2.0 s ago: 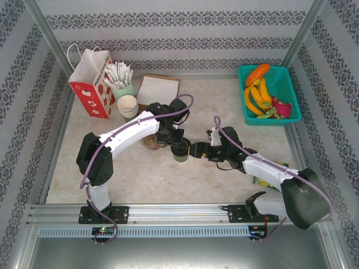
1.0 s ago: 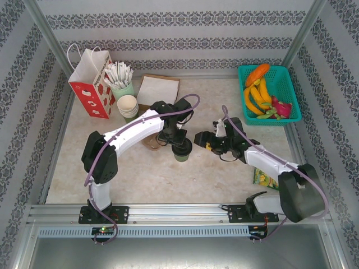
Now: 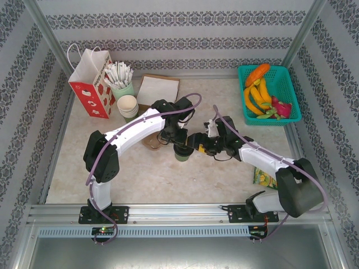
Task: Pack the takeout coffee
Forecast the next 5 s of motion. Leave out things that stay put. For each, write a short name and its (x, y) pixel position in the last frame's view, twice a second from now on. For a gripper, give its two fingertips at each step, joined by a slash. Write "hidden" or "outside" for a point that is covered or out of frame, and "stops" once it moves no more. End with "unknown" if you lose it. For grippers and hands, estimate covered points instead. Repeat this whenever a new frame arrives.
green coffee cup with black lid: (183, 150) (182, 150) (181, 150) (181, 150) (181, 150) (181, 149) (181, 148) (186, 138) (186, 121) (186, 104) (186, 94)
robot's left gripper: (177, 143)/(179, 144) (176, 144)/(179, 145) (171, 140)/(180, 142) (140, 144)/(160, 141) (141, 146)/(161, 141) (144, 147)/(164, 142) (145, 148)/(165, 144) (133, 140)/(154, 134) (121, 137)/(141, 129) (119, 143)/(139, 133) (120, 144)/(139, 134)
robot's right gripper: (186, 144)/(196, 149) (184, 146)/(194, 151) (183, 146)/(193, 150) (181, 143)/(197, 142) (177, 147)/(194, 142) (174, 150)/(192, 145) (175, 149)/(189, 145) (182, 136)/(197, 134) (181, 109)/(196, 109) (181, 93)/(196, 94) (179, 90)/(195, 91)

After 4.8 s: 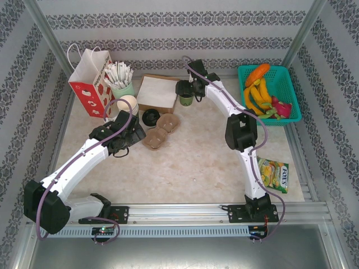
red and white paper bag: (93, 83) (93, 83) (93, 83) (93, 83) (93, 83) (93, 83) (93, 84) (91, 88) (88, 107) (92, 125) (107, 137)
robot's left gripper: (120, 144)/(139, 134) (121, 145)/(140, 134) (120, 144)/(138, 133) (93, 117)/(110, 101) (73, 110)/(82, 89) (84, 99)/(88, 81) (86, 92)/(87, 87) (80, 92)/(80, 91) (69, 109)/(69, 109) (72, 131)/(72, 130) (84, 141)/(84, 141)
robot's right gripper: (180, 91)/(195, 92) (179, 90)/(195, 92) (180, 85)/(198, 87) (181, 98)/(201, 96) (196, 101)/(216, 103) (203, 100)/(223, 103) (207, 100)/(228, 104) (201, 104)/(222, 105) (178, 111)/(197, 107) (160, 127)/(175, 121) (156, 137)/(168, 130)

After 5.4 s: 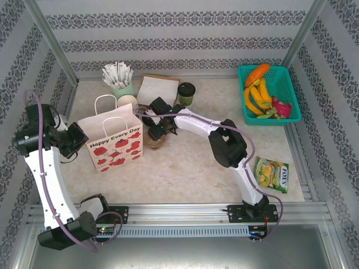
red and white paper bag: (112, 138) (117, 138) (129, 138) (149, 139) (157, 140) (157, 140) (157, 140) (156, 138) (159, 133) (162, 141) (164, 139)
brown pulp cup carrier: (161, 131) (163, 131) (177, 133) (202, 133) (208, 131) (208, 131) (208, 131) (208, 131) (208, 131) (209, 131) (209, 126)
robot's left gripper: (86, 141)/(86, 140) (90, 142)/(90, 142) (101, 142)/(101, 142) (125, 138)/(128, 136) (117, 109)/(137, 112) (140, 102)/(149, 118) (148, 108)/(152, 118) (149, 114)/(151, 117) (146, 120)/(147, 121) (149, 124)/(150, 124) (153, 122)/(153, 123)
robot's right gripper: (154, 136)/(164, 128) (160, 137)/(167, 130) (173, 140)/(180, 134) (202, 136)/(211, 133) (202, 135)/(212, 132) (197, 133)/(215, 130) (200, 130)/(219, 128) (201, 130)/(219, 128) (199, 133)/(213, 130) (202, 134)/(213, 131) (206, 130)/(213, 128)

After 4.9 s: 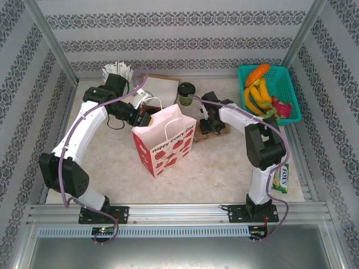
red and white paper bag: (164, 140) (165, 139) (167, 140) (169, 142) (169, 142) (169, 142) (170, 143) (171, 144) (171, 144) (173, 144) (176, 143)
brown pulp cup carrier: (210, 130) (204, 109) (194, 94) (173, 102) (171, 108) (169, 112) (169, 117) (169, 119) (169, 118) (172, 123) (175, 131)
robot's left gripper: (152, 123)/(153, 123) (154, 121)/(154, 122) (155, 122)/(156, 122) (158, 123)/(158, 124) (157, 123)/(158, 124) (158, 124)/(158, 124) (158, 124)/(158, 124) (156, 123)/(159, 126) (140, 126)/(147, 142) (159, 130)/(167, 153) (136, 110)/(153, 124)
robot's right gripper: (205, 132)/(212, 130) (217, 111)/(224, 111) (193, 92)/(199, 93) (174, 103)/(178, 105) (169, 109)/(173, 111) (167, 112)/(171, 114) (168, 117)/(173, 119) (169, 115)/(174, 116) (170, 113)/(175, 115) (172, 117)/(177, 118) (177, 129)/(183, 127)

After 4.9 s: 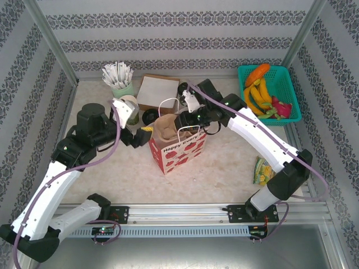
brown pulp cup carrier: (175, 131) (174, 132) (175, 133) (175, 138) (174, 141) (174, 141) (174, 142) (174, 142) hidden hidden hidden
robot's left gripper: (136, 113)/(153, 129) (148, 104)/(162, 112) (159, 100)/(159, 100) (161, 98)/(162, 98) (164, 101)/(166, 102) (161, 110)/(170, 127) (186, 141)/(187, 148) (193, 151)/(192, 157) (193, 148)/(192, 157) (190, 155)/(188, 161) (189, 142)/(185, 165)
robot's right gripper: (176, 127)/(182, 126) (176, 130)/(183, 128) (178, 134)/(184, 131) (177, 139)/(184, 137) (176, 141)/(182, 139) (176, 141)/(182, 139) (175, 140)/(181, 138) (174, 143)/(181, 141) (173, 141)/(180, 140) (171, 142)/(179, 142) (171, 142)/(178, 141)

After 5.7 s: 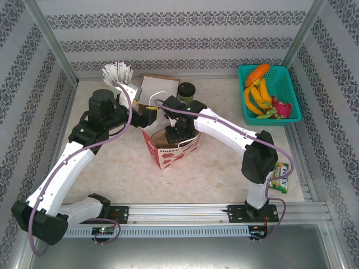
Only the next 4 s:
robot's left gripper: (140, 99)/(157, 109) (153, 98)/(153, 98) (151, 96)/(151, 96) (153, 98)/(153, 98) stops
robot's right gripper: (172, 141)/(178, 139) (173, 140)/(179, 138) (178, 149)/(184, 147) (177, 150)/(182, 148) (175, 150)/(181, 147) (172, 152)/(183, 146) (168, 147)/(185, 138) (175, 146)/(181, 143) (180, 152)/(181, 151)

